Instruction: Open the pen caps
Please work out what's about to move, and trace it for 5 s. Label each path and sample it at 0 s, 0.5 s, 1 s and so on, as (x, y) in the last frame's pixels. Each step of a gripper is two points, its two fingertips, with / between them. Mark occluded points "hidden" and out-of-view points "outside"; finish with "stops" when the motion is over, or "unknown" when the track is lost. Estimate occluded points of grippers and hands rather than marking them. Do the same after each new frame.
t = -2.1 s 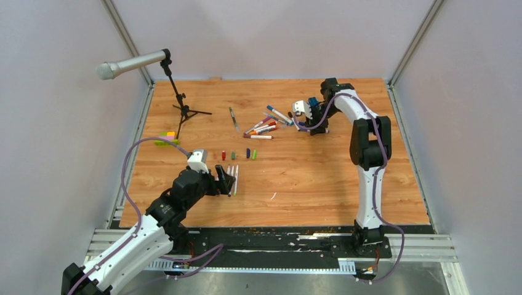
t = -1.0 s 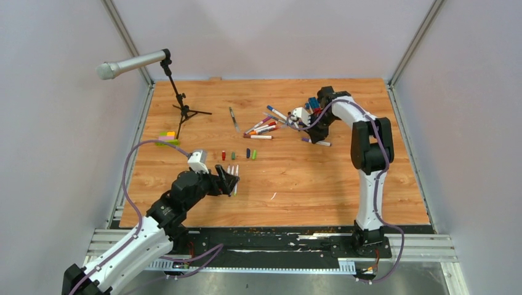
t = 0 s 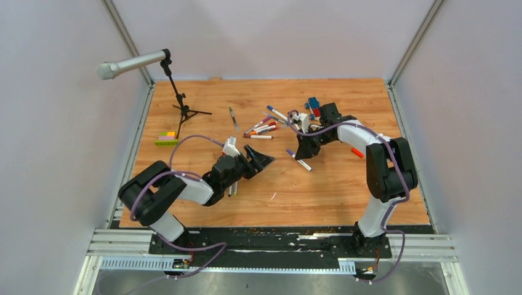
white marker with purple tip: (301, 161) (293, 166) (290, 171) (290, 172) (290, 173) (290, 173) (286, 173) (286, 173) (293, 175) (301, 167) (303, 168)
purple marker cap: (290, 152) (284, 157) (281, 161) (281, 162) (281, 164) (280, 164) (278, 162) hidden (245, 134) hidden hidden
robot's left gripper: (264, 165)/(274, 158) (276, 157)/(284, 150) (280, 156)/(284, 153) (280, 157)/(283, 155) (280, 158)/(283, 155) (281, 160)/(284, 157) (280, 156)/(280, 156) (244, 117)/(244, 117) (244, 136)/(245, 136) (253, 155)/(253, 155) (263, 155)/(264, 155)
robot's right gripper: (296, 158)/(297, 157) (288, 162)/(288, 161) (286, 163)/(286, 163) (285, 167)/(288, 161) (284, 175)/(285, 173) (284, 174)/(285, 174) (281, 172)/(282, 171) (281, 178)/(282, 177) (289, 174)/(289, 172) (296, 167)/(296, 166) (297, 167)/(298, 166)

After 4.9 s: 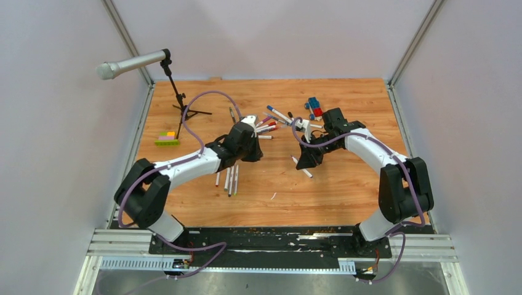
white marker with purple tip: (303, 168) (303, 168) (303, 168) (302, 168) (300, 169) (285, 175) (274, 179) (265, 181) (261, 180) stops
robot's left gripper: (261, 155)/(261, 155) (265, 157)/(265, 157) (263, 154)/(265, 155) (261, 154)/(264, 155) (259, 151)/(266, 152) (235, 155)/(249, 157) (214, 164)/(229, 164) (211, 168)/(226, 168) (208, 169)/(223, 168) (206, 170)/(222, 169) (211, 176)/(230, 176)
robot's right gripper: (297, 167)/(298, 166) (297, 167)/(298, 166) (297, 168)/(298, 166) (297, 168)/(298, 167) (294, 169)/(295, 167) (284, 175)/(285, 174) (270, 175)/(272, 175) (263, 180)/(265, 181) (260, 177)/(265, 177) (257, 175)/(265, 174) (281, 155)/(291, 141)

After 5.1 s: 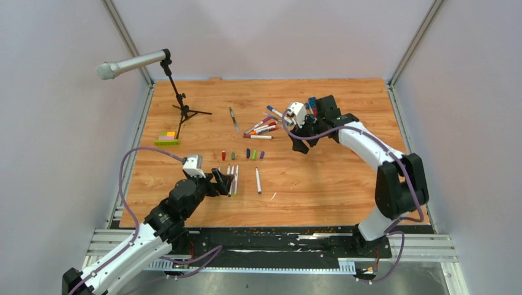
white marker with dark blue tip: hidden (312, 125) (312, 125) (312, 125) (312, 125) (312, 134) (309, 150) (294, 162) (287, 166) stops
dark blue marker cap: hidden (303, 124) (303, 124) (303, 124) (303, 124) (303, 130) (301, 141) (285, 152) (278, 157) stops
robot's left gripper: (214, 174)/(232, 175) (210, 163)/(231, 165) (207, 166)/(228, 169) (209, 166)/(230, 169) (209, 166)/(230, 169) (210, 166)/(231, 169) (228, 157)/(244, 156) (251, 150)/(262, 143) (268, 150)/(276, 145) (277, 152)/(282, 148) (280, 153)/(281, 153)
robot's right gripper: (293, 150)/(300, 137) (313, 129)/(316, 115) (309, 133)/(308, 120) (309, 132)/(309, 122) (310, 127)/(310, 125) (314, 136)/(314, 135) (306, 149)/(306, 149) (290, 158)/(290, 158) (284, 163)/(284, 163) stops

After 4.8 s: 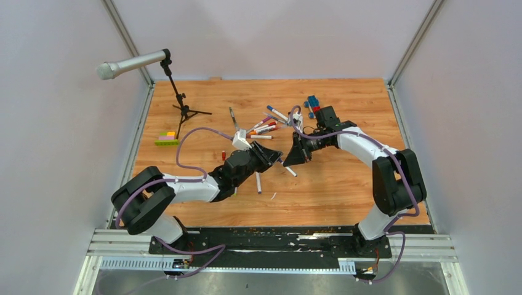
white marker with dark blue tip: (287, 167) (287, 167) (283, 173) (283, 174) (290, 168) (295, 165) (296, 165) (296, 165) (296, 166) (294, 169) (277, 175)
dark blue marker cap: (279, 158) (279, 157) (251, 135) (238, 131) (252, 151) (267, 159) stops
robot's left gripper: (279, 154)/(282, 152) (280, 152)/(281, 151) (268, 143)/(269, 143) (235, 122)/(236, 121) (250, 146)/(252, 146) (270, 156)/(272, 156) (270, 156)/(272, 156) (268, 154)/(272, 155) (267, 154)/(273, 155) (249, 149)/(261, 151) (210, 163)/(229, 164)
robot's right gripper: (283, 164)/(283, 164) (282, 166)/(283, 163) (277, 167)/(277, 167) (275, 176)/(276, 175) (285, 168)/(285, 167) (290, 165)/(290, 164) (290, 165)/(291, 164) (290, 165)/(291, 165) (290, 165)/(290, 164) (289, 169)/(289, 169) (271, 174)/(272, 174)

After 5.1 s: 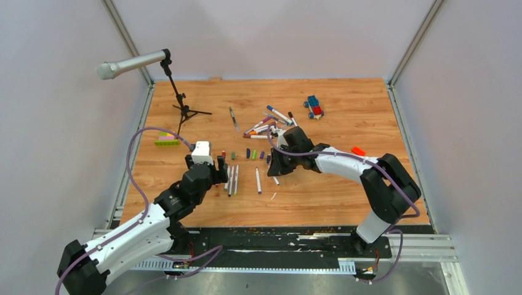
robot's left gripper: (207, 163)/(226, 164) (205, 165)/(224, 165) (205, 165)/(224, 165) (203, 164)/(225, 164) (202, 155)/(225, 154) (218, 124)/(238, 123) (222, 124)/(241, 120) (228, 115)/(244, 112) (233, 119)/(242, 117) (233, 122)/(239, 121) (234, 121)/(234, 121)
robot's right gripper: (269, 175)/(270, 174) (268, 176)/(270, 176) (267, 176)/(270, 175) (263, 172)/(268, 170) (278, 171)/(280, 165) (326, 159)/(330, 151) (327, 162)/(331, 151) stops

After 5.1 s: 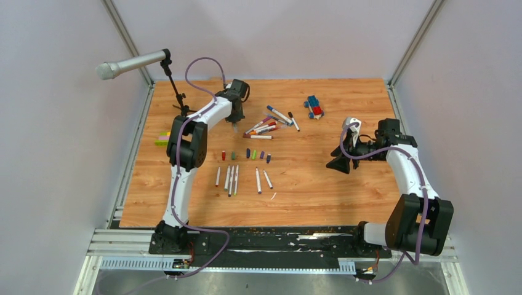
thin green pen with clear cap: (234, 120) (240, 108) (272, 148) (289, 174) (293, 183) (296, 188) (300, 185) (301, 170) stops
robot's left gripper: (234, 121)/(234, 121) (240, 102)/(240, 102) (272, 149)/(272, 149) (291, 173)/(291, 173) (294, 181)/(294, 181) (293, 183)/(296, 183) (279, 168)/(288, 174) (268, 152)/(276, 163) (282, 147)/(287, 154) (294, 152)/(295, 154) (295, 148)/(295, 148)
robot's right gripper: (326, 165)/(330, 155) (326, 169)/(328, 157) (316, 177)/(312, 156) (307, 178)/(297, 162) (302, 178)/(294, 169) (298, 181)/(297, 180) (304, 188)/(303, 187) (300, 176)/(299, 175) (298, 175)/(297, 174) stops

